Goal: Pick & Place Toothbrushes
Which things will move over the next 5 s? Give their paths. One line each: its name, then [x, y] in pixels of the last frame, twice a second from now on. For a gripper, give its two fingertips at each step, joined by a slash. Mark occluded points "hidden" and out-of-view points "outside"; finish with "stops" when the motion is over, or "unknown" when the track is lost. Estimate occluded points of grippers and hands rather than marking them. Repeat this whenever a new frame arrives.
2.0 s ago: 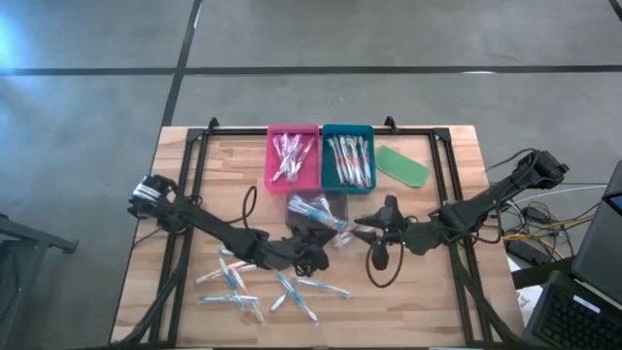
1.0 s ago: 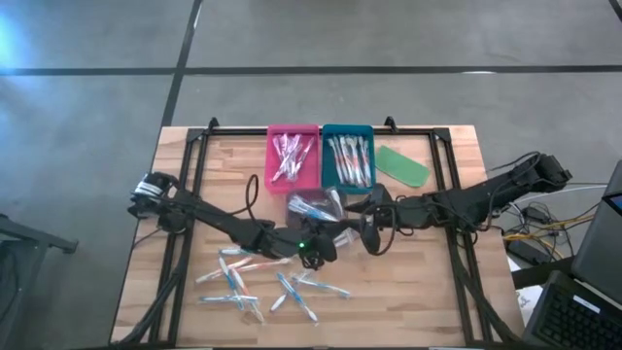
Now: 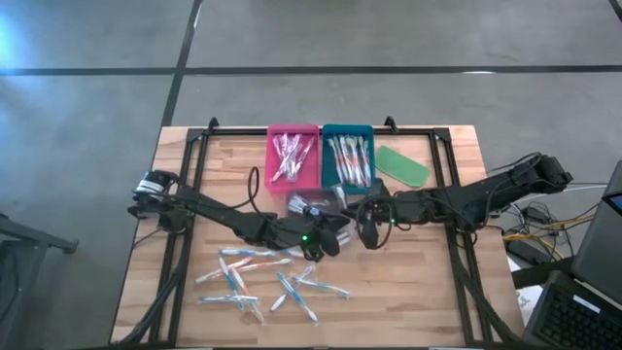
orange and white toothbrush: [347, 213] [352, 205] [359, 185] [364, 164] [368, 152] [371, 144] [364, 142] [353, 142] [350, 150] [349, 157] [350, 160]
robot's left gripper: [348, 220]/[347, 219] [350, 222]/[345, 222] [348, 215]/[346, 224] [336, 193]/[335, 203] [307, 176]/[308, 185] [292, 184]/[292, 193] [286, 186]/[286, 194] stops
robot's right gripper: [341, 209]/[341, 208] [346, 206]/[346, 205] [356, 182]/[356, 181] [360, 159]/[360, 158] [365, 145]/[366, 144] [369, 135]/[370, 134] [359, 134]/[360, 134] [349, 131]/[350, 131] [350, 144]/[351, 144] [356, 153]/[357, 152] [356, 156]/[360, 155]

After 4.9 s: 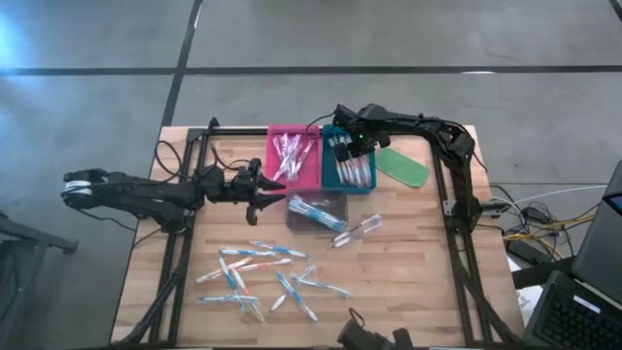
robot's left gripper: [286, 186]/[286, 195] [286, 187]/[286, 195] [286, 186]/[286, 195] [286, 187]/[286, 195] [286, 187]/[286, 195] [284, 190]/[284, 198] [270, 224]/[266, 232] [276, 220]/[272, 229] [268, 239]/[265, 247] [261, 237]/[259, 245] [260, 239]/[258, 247]
robot's right gripper: [357, 156]/[359, 155] [354, 154]/[362, 152] [353, 138]/[362, 136] [356, 129]/[360, 127] [352, 145]/[353, 144] [356, 191]/[356, 191] [359, 227]/[359, 227] [342, 254]/[342, 253] [337, 266]/[337, 265] stops

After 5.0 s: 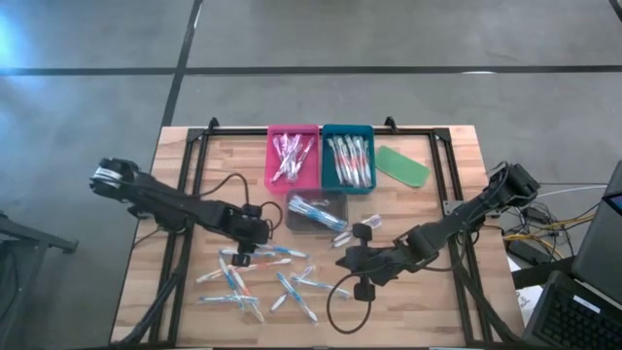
blue and white toothbrush: [279, 249] [280, 248] [286, 247] [301, 238] [317, 211] [321, 205] [319, 206] stops
robot's left gripper: [260, 239]/[258, 247] [262, 242]/[260, 247] [263, 241]/[262, 244] [284, 233]/[282, 236] [298, 200]/[297, 203] [301, 193]/[300, 196] [296, 197]/[295, 200] [293, 195]/[291, 200] [294, 192]/[290, 202] [292, 192]/[287, 202] [275, 202]/[272, 211]
robot's right gripper: [336, 263]/[336, 263] [337, 263]/[337, 263] [342, 260]/[342, 260] [360, 237]/[360, 236] [379, 190]/[379, 190] [392, 170]/[392, 170] stops

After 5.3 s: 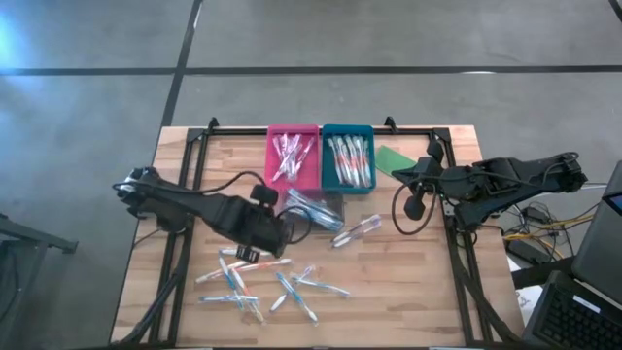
purple and white toothbrush: [358, 234] [358, 234] [358, 234] [358, 234] [358, 235] [361, 248] [356, 265] [344, 257] [332, 234] [324, 240] [324, 240]
robot's left gripper: [269, 217]/[266, 227] [270, 240]/[267, 249] [266, 239]/[263, 248] [263, 238]/[261, 247] [263, 238]/[261, 247] [263, 238]/[261, 247] [267, 239]/[265, 248] [271, 240]/[270, 250] [281, 240]/[281, 249] [292, 237]/[291, 245] [312, 246]/[311, 254]
robot's right gripper: [392, 174]/[392, 174] [380, 203]/[380, 203] [372, 222]/[372, 222] [364, 234]/[363, 227] [365, 241]/[363, 231] [369, 253]/[368, 252] [366, 266]/[366, 266] [349, 247]/[349, 247] [338, 230]/[338, 230] [330, 235]/[330, 235] [330, 236]/[329, 236]

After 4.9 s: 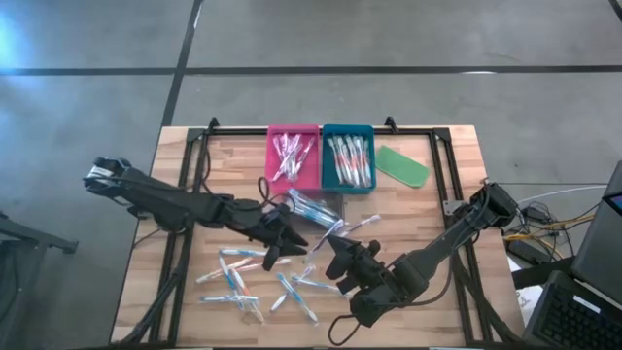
purple and white toothbrush: [324, 240] [324, 240] [324, 238] [325, 235] [326, 232] [325, 170] [302, 124] [301, 133] [299, 144] [299, 151] [299, 155]
robot's left gripper: [307, 245]/[306, 252] [321, 248]/[320, 256] [322, 249]/[321, 253] [321, 250]/[321, 253] [324, 240]/[324, 242] [323, 177]/[324, 179] [301, 135]/[302, 136] [299, 146]/[301, 147] [297, 153]/[298, 153] [295, 159]/[297, 160] [295, 160]/[298, 161]
robot's right gripper: [329, 236]/[329, 236] [329, 236]/[329, 236] [328, 236]/[328, 236] [328, 236]/[328, 236] [336, 234]/[334, 231] [371, 208]/[377, 198] [397, 174]/[406, 166] [401, 173]/[411, 164] stops

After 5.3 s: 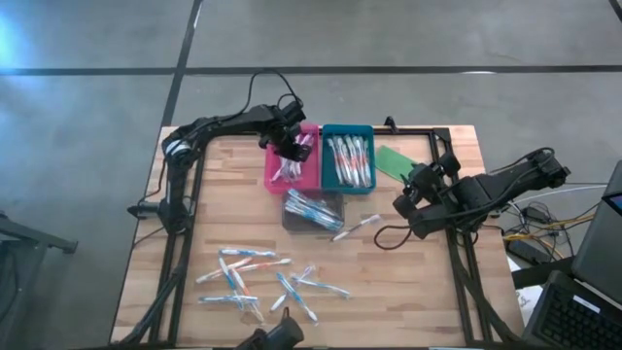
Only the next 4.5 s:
blue and white toothbrush: [247, 253] [247, 253] [247, 253] [247, 253] [247, 253] [247, 253] [247, 253] [247, 253] [248, 248] [255, 236]
robot's left gripper: [291, 159]/[298, 161] [277, 156]/[284, 160] [267, 179]/[272, 186] [249, 208]/[251, 216] [242, 228]/[242, 236] [248, 233]/[248, 242] [240, 238]/[240, 247] [237, 244]/[236, 252] [236, 247]/[236, 251] [243, 237]/[242, 239]

